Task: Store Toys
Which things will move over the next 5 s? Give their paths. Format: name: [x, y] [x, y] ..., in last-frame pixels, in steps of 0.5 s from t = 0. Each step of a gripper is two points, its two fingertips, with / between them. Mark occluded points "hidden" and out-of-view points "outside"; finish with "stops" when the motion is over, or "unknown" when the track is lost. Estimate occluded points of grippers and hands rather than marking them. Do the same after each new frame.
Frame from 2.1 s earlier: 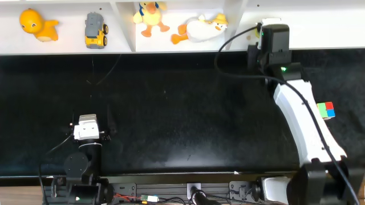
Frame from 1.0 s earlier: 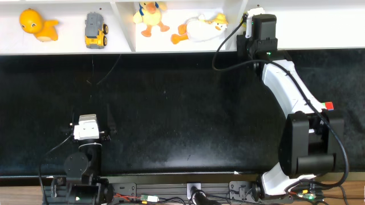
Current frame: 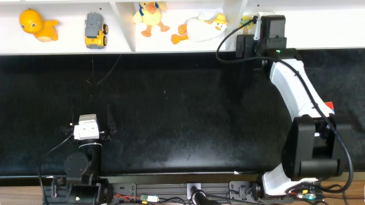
robot's right gripper: [243, 44]/[270, 42] [246, 55]/[275, 52] [249, 90]/[279, 87] [268, 103]/[299, 108] [273, 104]/[304, 111] [281, 97]/[313, 104] [317, 119]/[346, 135] [304, 126]/[331, 137] [334, 130]/outside [339, 132]/outside [337, 133]/outside

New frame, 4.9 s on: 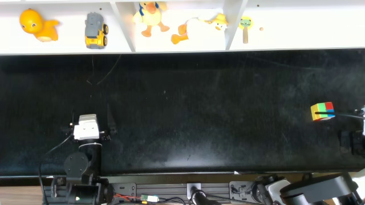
robot's right gripper: [339, 134]/outside [327, 123]/[356, 116] [327, 113]/[357, 107] [322, 111]/[352, 106] [318, 113]/[348, 109] [313, 119]/[342, 116] [313, 118]/[342, 116] [313, 116]/[339, 114] [311, 115]/[335, 114] [316, 114]/[330, 114] [317, 114]/[330, 114]

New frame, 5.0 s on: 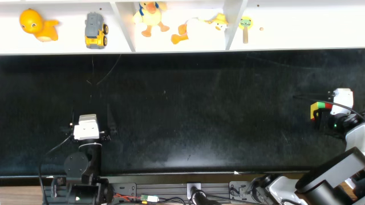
multicolored puzzle cube: [322, 111] [328, 98] [334, 75] [328, 57] [317, 42] [313, 32] [311, 27] stops
robot's right gripper: [316, 114]/[330, 114] [323, 104]/[338, 103] [329, 77]/[345, 75] [322, 60]/[336, 59] [312, 45]/[325, 42] [309, 35]/[323, 32] [304, 31]/[323, 27] [297, 33]/[326, 27] [299, 38]/[330, 33] [295, 57]/[328, 52] [276, 80]/[309, 76]

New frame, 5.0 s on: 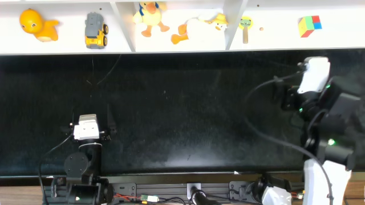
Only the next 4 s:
robot's right gripper: [273, 80]/[307, 77] [246, 93]/[277, 86] [246, 105]/[276, 98] [249, 100]/[282, 94] [242, 111]/[271, 106] [244, 109]/[275, 104] [249, 103]/[280, 101] stops

